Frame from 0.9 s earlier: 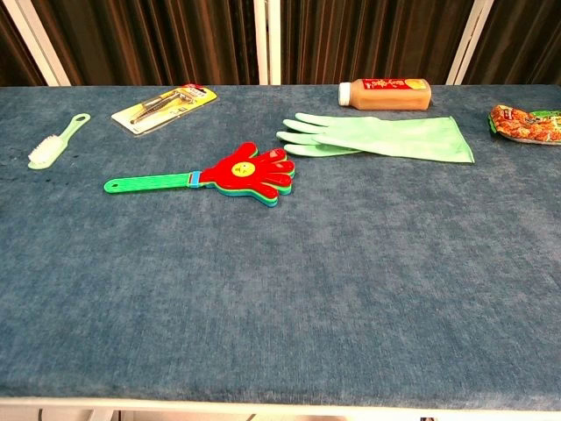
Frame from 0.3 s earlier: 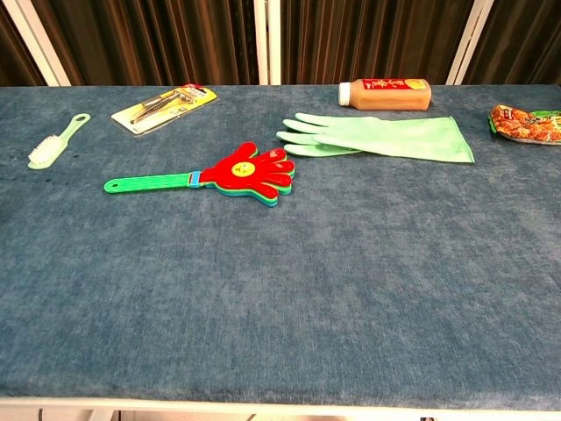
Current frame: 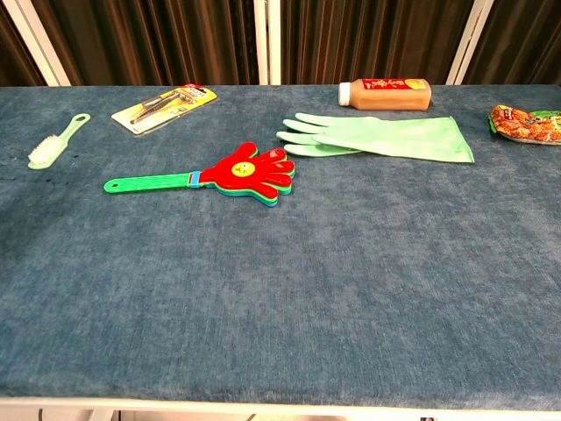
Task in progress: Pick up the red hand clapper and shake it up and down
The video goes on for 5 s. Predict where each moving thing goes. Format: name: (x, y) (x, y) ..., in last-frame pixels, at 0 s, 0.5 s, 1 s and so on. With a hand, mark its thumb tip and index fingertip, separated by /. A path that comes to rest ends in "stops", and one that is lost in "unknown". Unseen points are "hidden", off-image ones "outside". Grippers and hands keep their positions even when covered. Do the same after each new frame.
red hand clapper with green handle: (226, 176) (226, 176) (226, 176) (226, 176) (226, 175) (221, 162) (212, 159) (208, 149) (194, 157) (182, 117) (119, 51)
left robot hand: outside (102, 189)/(127, 109) (153, 201)/(174, 136) (184, 198)/(198, 156) (185, 182)/(193, 168) (178, 164)/(187, 148) (169, 163)/(176, 147) (164, 168)/(172, 145) (167, 174)/(163, 144) (161, 144)/(150, 121) (112, 82)/(117, 68)

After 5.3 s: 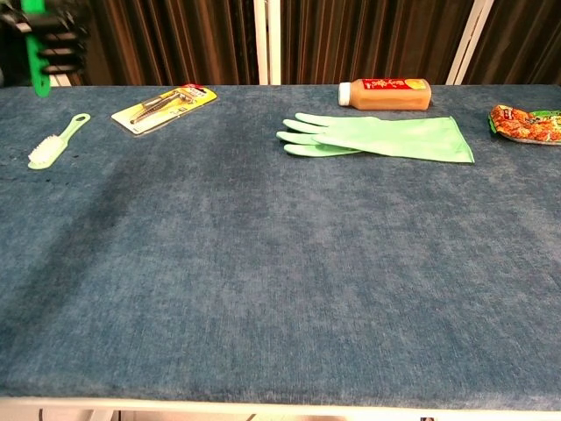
red hand clapper with green handle: (35, 2) (81, 23) (146, 121) (32, 2) (82, 33) (116, 120) (13, 3) (72, 50) (145, 157) (157, 98) (168, 82)
left robot hand: (46, 24)/(79, 15) (84, 44)/(73, 37) (104, 119)/(106, 98) (55, 17)/(74, 12) (95, 69)/(88, 56) (81, 111)/(97, 94) (37, 13)/(55, 9) (89, 75)/(83, 65) (105, 155)/(111, 137) (135, 129)/(121, 112) (153, 122)/(133, 103)

